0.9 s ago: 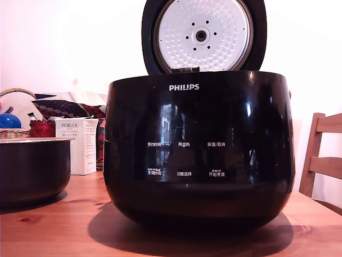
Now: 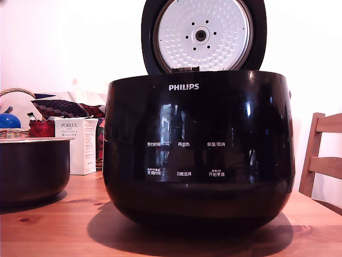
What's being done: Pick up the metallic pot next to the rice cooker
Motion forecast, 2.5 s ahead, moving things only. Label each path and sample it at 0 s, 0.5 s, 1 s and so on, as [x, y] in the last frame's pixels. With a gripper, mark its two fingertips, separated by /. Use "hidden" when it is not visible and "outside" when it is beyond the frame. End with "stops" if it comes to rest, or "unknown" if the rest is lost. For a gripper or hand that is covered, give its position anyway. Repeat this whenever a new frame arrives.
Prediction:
dark metallic pot: [15, 172] [15, 172] [15, 172] [15, 172] [10, 168] [4, 147]
black robot gripper: outside outside [16, 151]/[0, 153] [11, 168]/[0, 173] [6, 170]/[0, 176] [2, 143]/[0, 148]

